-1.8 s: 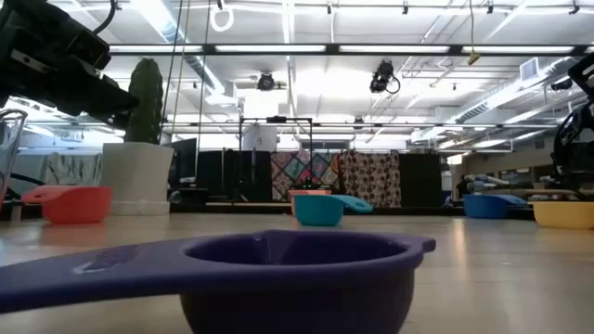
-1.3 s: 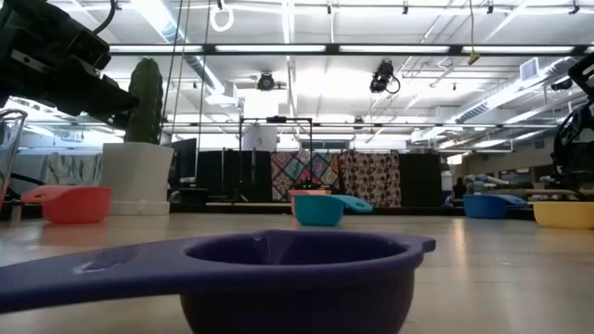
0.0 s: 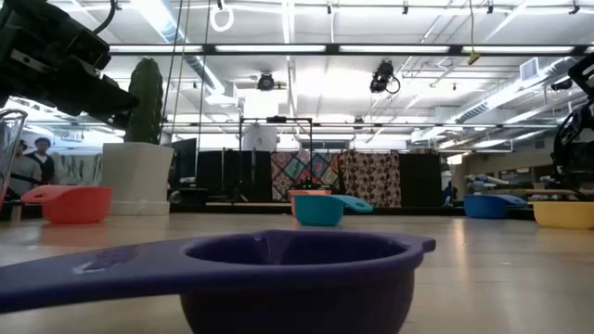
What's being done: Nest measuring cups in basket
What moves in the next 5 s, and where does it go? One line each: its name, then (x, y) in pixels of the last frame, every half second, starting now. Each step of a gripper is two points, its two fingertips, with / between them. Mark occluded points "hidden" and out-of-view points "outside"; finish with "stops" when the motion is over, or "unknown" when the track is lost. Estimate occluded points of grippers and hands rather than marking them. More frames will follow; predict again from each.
robot's left gripper: (139, 106)/(134, 103) (139, 106)/(134, 103) (139, 106)/(134, 103) (151, 101)/(147, 98) (154, 103)/(151, 101) (159, 107)/(156, 104) (163, 99)/(161, 96) (158, 56)/(157, 53) (168, 42)/(168, 40) (196, 21)/(197, 19) (197, 20)/(197, 18)

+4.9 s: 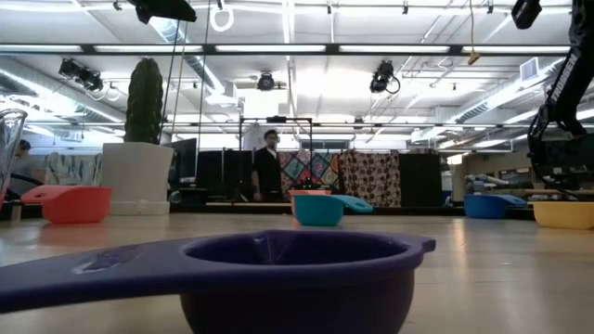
robot's left gripper: (197, 21)/(197, 18) (197, 20)/(197, 18) (196, 21)/(197, 19) (196, 21)/(197, 19) (196, 21)/(197, 19) (196, 21)/(197, 19) (196, 21)/(197, 19) (195, 24)/(195, 22) (194, 25)/(195, 23) (190, 32)/(191, 30) (189, 34)/(189, 31)
robot's right gripper: outside outside outside outside outside outside (365, 3)/(371, 8) (328, 59)/(332, 64) (308, 109)/(308, 110) (321, 165)/(319, 164) (332, 182)/(327, 179)

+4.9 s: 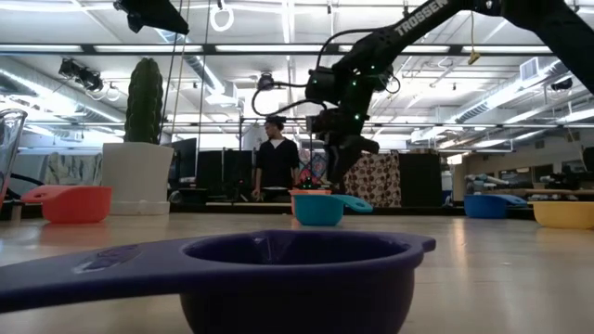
orange measuring cup: (311, 203) (311, 203) (311, 203) (311, 203) (316, 202) (331, 201) (353, 199) (366, 197) (364, 200) stops
robot's right gripper: (333, 183)/(328, 180) (327, 180)/(321, 178) (329, 185)/(322, 183) (329, 195)/(322, 191) (328, 201)/(326, 200) (345, 205)/(345, 205) (383, 188)/(382, 188) (377, 190)/(376, 190) (377, 189)/(373, 189) (371, 162)/(367, 163) (380, 117)/(380, 118)

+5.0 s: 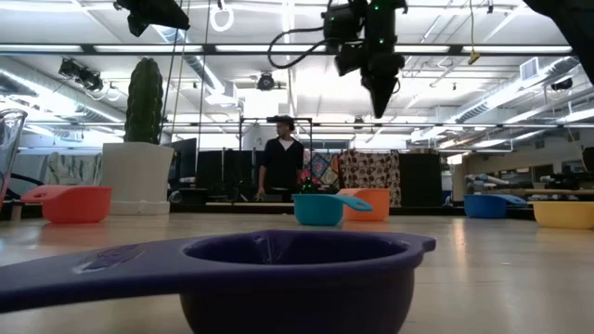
blue measuring cup: (488, 206) (488, 206) (488, 206) (488, 206) (488, 206) (488, 206) (488, 206) (487, 206) (469, 190) (429, 153) (389, 118)
robot's left gripper: (190, 29)/(191, 25) (189, 32)/(190, 29) (187, 35)/(189, 31) (182, 43)/(183, 40) (182, 43)/(184, 39) (182, 42)/(184, 39) (182, 42)/(184, 39) (182, 43)/(184, 39) (182, 43)/(184, 39) (180, 45)/(182, 43) (171, 53)/(173, 52)
robot's right gripper: (380, 117)/(380, 118) (401, 97)/(402, 97) (420, 75)/(422, 75) (447, 112)/(449, 113) (455, 158)/(460, 157) (458, 178)/(465, 176) (464, 190)/(470, 189) (471, 208)/(476, 206) (464, 201)/(465, 201) (403, 143)/(404, 143) (370, 112)/(371, 112)

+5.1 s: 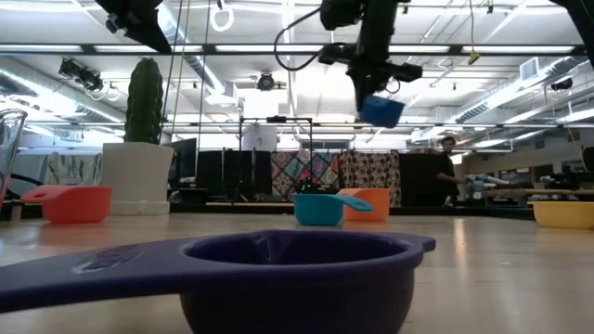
blue measuring cup: (381, 111) (358, 153) (362, 160) (365, 167) (367, 172) (368, 181) (365, 194) (357, 198) stops
robot's left gripper: (170, 54)/(172, 54) (167, 55)/(169, 56) (167, 55)/(169, 56) (167, 55)/(169, 56) (166, 56)/(168, 57) (166, 57)/(167, 57) (166, 57)/(167, 57) (165, 57)/(167, 58) (165, 63)/(166, 63) (122, 82)/(124, 79) (86, 108)/(91, 105)
robot's right gripper: (359, 113)/(360, 113) (336, 157)/(337, 157) (341, 162)/(342, 162) (345, 172)/(345, 172) (346, 173)/(347, 173) (350, 183)/(352, 183) (336, 186)/(343, 188) (310, 132)/(316, 136) (304, 42)/(307, 49) outside outside

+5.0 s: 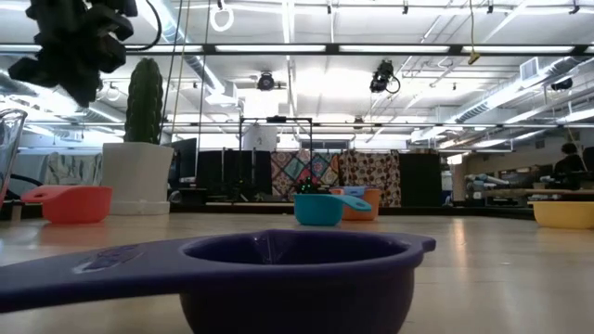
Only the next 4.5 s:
red measuring cup: (72, 203) (72, 203) (72, 203) (72, 203) (72, 203) (73, 200) (103, 180) (190, 133) (277, 85) (329, 116)
robot's left gripper: (86, 108)/(91, 105) (88, 108)/(92, 105) (71, 133)/(83, 126) (87, 166)/(99, 158) (80, 189)/(91, 183) (82, 212)/(91, 209) (125, 174)/(127, 173) (188, 103)/(189, 102) (288, 82)/(289, 81) (345, 112)/(346, 111)

